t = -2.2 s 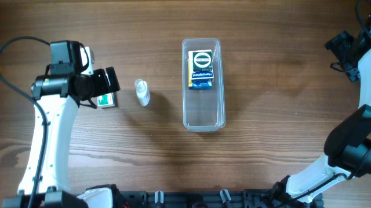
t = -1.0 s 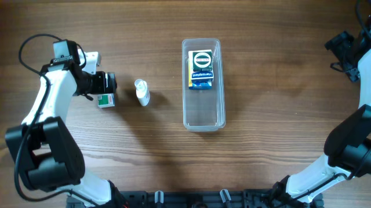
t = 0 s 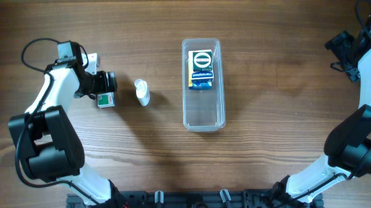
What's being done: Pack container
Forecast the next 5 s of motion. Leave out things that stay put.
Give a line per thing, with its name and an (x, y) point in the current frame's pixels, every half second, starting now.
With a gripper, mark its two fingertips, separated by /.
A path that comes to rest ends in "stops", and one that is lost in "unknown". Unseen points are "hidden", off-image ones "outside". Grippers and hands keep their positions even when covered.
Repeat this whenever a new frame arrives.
white and green medicine box: (106, 92) (106, 92) (106, 92) (105, 92) (105, 92) (114, 84) (137, 63) (173, 69) (209, 91) (211, 101) (209, 108)
robot's left gripper: (92, 90)/(117, 86) (91, 93)/(116, 89) (92, 93)/(118, 89) (94, 96)/(119, 92) (100, 94)/(112, 92) (100, 94)/(111, 91) (114, 56)/(128, 56) (187, 73)/(201, 76) (202, 89)/(215, 88) (205, 98)/(218, 97) (202, 100)/(218, 98)

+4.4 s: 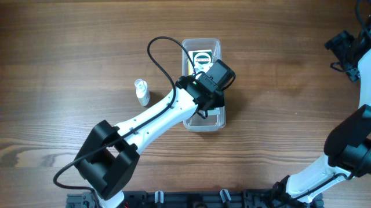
white and green medicine box: (211, 100) (209, 106) (208, 110) stops
robot's left gripper: (205, 98)/(218, 97) (202, 100)/(218, 99) (202, 85)/(225, 85) (118, 80)/(148, 74) (127, 81)/(156, 84) (129, 85)/(154, 88) (130, 92)/(155, 93) (131, 93)/(154, 94) (133, 91)/(152, 92) (136, 91)/(148, 92) (138, 92)/(145, 92)

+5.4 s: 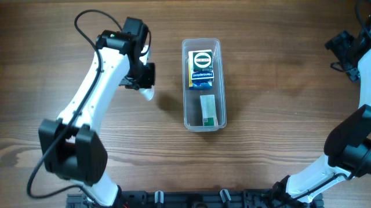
small white bottle: (146, 87) (162, 89) (169, 90) (165, 88) (165, 88) (165, 88) (165, 88) (165, 89) (164, 90) (164, 86) (191, 85)
robot's left gripper: (141, 86)/(150, 87) (184, 83)/(194, 84) (161, 75)/(182, 73) (154, 86)/(176, 69) (157, 96)/(172, 76) (157, 100)/(172, 80) (157, 99)/(171, 80) (157, 99)/(168, 83) (158, 97)/(167, 85) (156, 92)/(166, 80) (178, 78)/(192, 67)

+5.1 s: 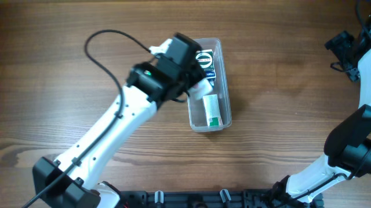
small white bottle: (195, 85) (211, 101) (211, 107) (208, 109) (200, 108) stops
robot's left gripper: (184, 80)/(199, 69) (204, 98)/(221, 93) (202, 101)/(219, 98) (200, 102)/(220, 98) (199, 99)/(222, 94) (172, 88)/(205, 81) (162, 98)/(195, 92) (178, 82)/(208, 90) (136, 92)/(164, 97) (114, 111)/(141, 113) (102, 110)/(131, 111)

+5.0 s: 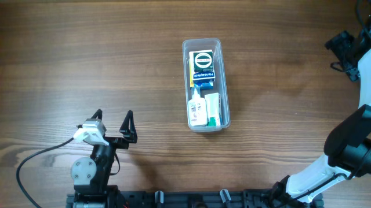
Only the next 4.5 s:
robot's right gripper: (333, 46)/(351, 69) (333, 46)/(351, 69) (333, 46)/(351, 69) (333, 46)/(351, 69) (317, 15)/(341, 37) (287, 71)/(316, 87) (275, 97)/(307, 101) (272, 104)/(305, 104) (263, 107)/(295, 104) (263, 107)/(295, 104)

